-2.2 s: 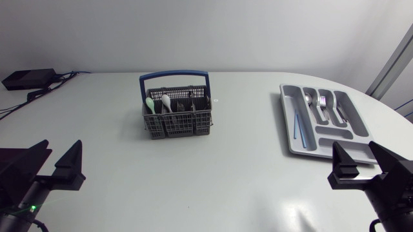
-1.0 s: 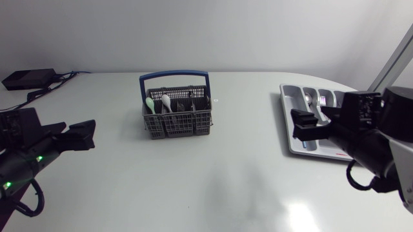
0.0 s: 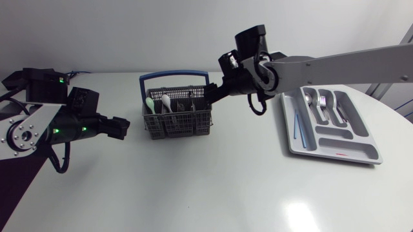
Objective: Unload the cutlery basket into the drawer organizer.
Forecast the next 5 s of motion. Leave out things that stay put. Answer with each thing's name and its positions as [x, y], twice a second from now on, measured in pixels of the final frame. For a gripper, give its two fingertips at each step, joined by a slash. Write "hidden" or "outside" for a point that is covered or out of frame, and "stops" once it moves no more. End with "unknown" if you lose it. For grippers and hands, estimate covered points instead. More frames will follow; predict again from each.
gray cutlery basket with blue handle: [177, 110] [177, 110] [198, 130] [210, 144] [210, 144] [210, 144] [199, 141] [196, 139] stops
white plastic spoon: [169, 109] [169, 109] [191, 133] [199, 148] [199, 148] [199, 148] [187, 142] [184, 140] stops
light green plastic spoon: [152, 111] [152, 111] [173, 140] [179, 155] [179, 155] [179, 155] [166, 144] [163, 141] stops
small metal spoon: [182, 115] [182, 115] [208, 133] [220, 150] [220, 150] [220, 150] [204, 149] [201, 148] stops
small metal spoon: [206, 108] [206, 108] [226, 120] [240, 135] [240, 135] [240, 135] [231, 140] stops
robot's left gripper: [108, 118]/[132, 123] [108, 116]/[132, 122] [114, 114]/[139, 122] [134, 128]/[156, 143] [148, 146]/[165, 165] [164, 155]/[170, 162] [155, 140]/[161, 145] [153, 136]/[159, 140] [142, 134]/[151, 141] [146, 122]/[157, 127] [152, 128]/[160, 130]
robot's right gripper: [205, 94]/[225, 85] [204, 88]/[209, 86] [224, 98]/[226, 97] [237, 116]/[251, 108] [263, 128]/[275, 123] [260, 137]/[262, 136] [242, 147]/[244, 145] [238, 141]/[240, 139] [246, 139]/[258, 132] [247, 149]/[266, 137] [248, 149]/[268, 137]

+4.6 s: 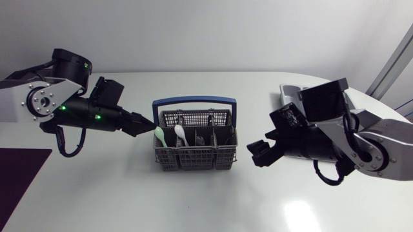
white plastic spoon: [184, 139] [184, 139] [184, 139] [184, 139] [184, 139] [184, 139] [185, 137] [185, 131] [194, 125] [198, 125] [210, 136]
robot's left gripper: [147, 123]/[157, 127] [154, 129]/[162, 132] [161, 132]/[169, 135] [165, 127]/[173, 130] [166, 126]/[174, 131] [173, 129]/[181, 132] [181, 128]/[186, 130] [188, 127]/[189, 127] [198, 120]/[198, 120] [199, 119]/[199, 119] [215, 133]/[215, 133]
robot's right gripper: [247, 149]/[267, 137] [248, 149]/[268, 137] [249, 148]/[269, 136] [249, 151]/[269, 139] [249, 152]/[269, 140] [249, 152]/[270, 140] [249, 153]/[270, 141] [249, 153]/[270, 141] [251, 155]/[272, 142] [253, 146]/[275, 126] [235, 161]/[251, 135]

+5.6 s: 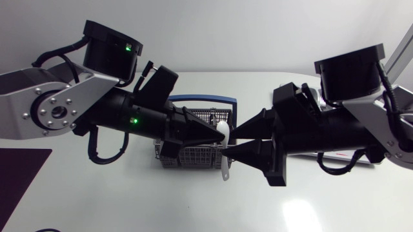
white plastic spoon: [224, 150] [249, 144] [274, 139] [308, 132] [352, 130] [363, 141] [348, 155] stops
robot's left gripper: [225, 139]/[225, 139] [225, 140]/[225, 141] [211, 124]/[219, 133] [185, 109]/[196, 126] [186, 115]/[192, 136] [188, 118]/[191, 141] [196, 120]/[196, 143] [199, 122]/[198, 144] [187, 133]/[188, 154] [181, 139]/[186, 158] [181, 132]/[188, 150]
robot's right gripper: [220, 155]/[227, 137] [219, 158]/[220, 155] [227, 162]/[227, 162] [305, 135]/[305, 135] [353, 132]/[353, 132] [360, 141]/[360, 141] [351, 158]/[366, 146] [346, 154]/[371, 136] [277, 142]/[299, 122] [225, 137]/[243, 125] [206, 144]/[218, 137]

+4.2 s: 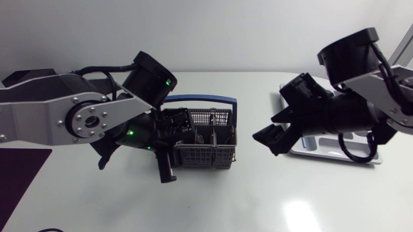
small metal spoon: [200, 145] [200, 145] [200, 145] [199, 144] [198, 143] [210, 135] [225, 125] [276, 120] [356, 133] [363, 142] [349, 152]
robot's left gripper: [183, 136]/[187, 156] [180, 133]/[187, 151] [180, 134]/[188, 152] [180, 134]/[188, 151] [180, 138]/[188, 155] [183, 139]/[191, 156] [188, 142]/[196, 160] [188, 144]/[196, 162] [217, 129]/[229, 146] [224, 121]/[239, 134] [223, 130]/[239, 141]
robot's right gripper: [252, 139]/[272, 122] [216, 140]/[231, 130] [201, 144]/[211, 138] [197, 143]/[203, 139] [195, 139]/[196, 138] [197, 132]/[197, 132] [218, 119]/[218, 119] [279, 116]/[279, 116] [349, 130]/[349, 130] [359, 141]/[359, 141] [338, 144]/[351, 144]

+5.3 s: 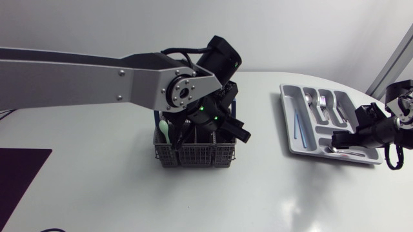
gray cutlery basket with blue handle: [195, 135] [195, 135] [195, 135] [194, 130] [193, 124] stops
robot's left gripper: [221, 125]/[236, 134] [227, 125]/[239, 131] [231, 126]/[237, 129] [236, 126]/[237, 126] [228, 124]/[228, 124] [216, 109]/[216, 109] [222, 103]/[222, 103] [234, 138]/[234, 138] [238, 147]/[238, 147] [238, 144]/[238, 144] [238, 143]/[239, 143]
robot's right gripper: [330, 146]/[354, 146] [330, 144]/[357, 144] [328, 146]/[355, 145] [328, 146]/[356, 145] [328, 146]/[355, 145] [323, 145]/[351, 142] [298, 128]/[321, 120] [256, 153]/[269, 128] [236, 171]/[242, 146] [230, 166]/[233, 157] [228, 163]/[228, 161]

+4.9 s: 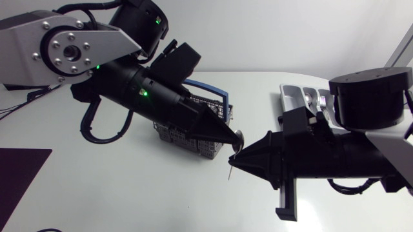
gray cutlery basket with blue handle: [193, 122] [193, 122] [193, 122] [193, 122] [193, 122] [195, 122] [200, 124] [205, 125] [204, 131] stops
light green plastic spoon: hidden [168, 112] [168, 112] [168, 112] [168, 112] [169, 113] [174, 117] [178, 120] [176, 130] stops
small metal spoon: [236, 151] [250, 150] [309, 131] [349, 132] [350, 143] [346, 150] [346, 150] [345, 151] [345, 151] [345, 151] hidden
robot's left gripper: [239, 143]/[239, 143] [228, 127]/[238, 133] [174, 86]/[189, 92] [139, 88]/[152, 92] [133, 93]/[146, 98] [138, 105]/[149, 108] [149, 116]/[159, 120] [163, 124]/[171, 129] [161, 136]/[169, 143] [154, 132]/[162, 139] [148, 119]/[157, 126]
robot's right gripper: [228, 164]/[229, 161] [233, 164]/[233, 164] [307, 136]/[307, 136] [351, 139]/[352, 138] [354, 148]/[359, 146] [346, 145]/[371, 131] [274, 143]/[281, 136] [251, 130]/[254, 128] [245, 144]/[247, 142] [244, 148]/[247, 145] [248, 152]/[265, 138]

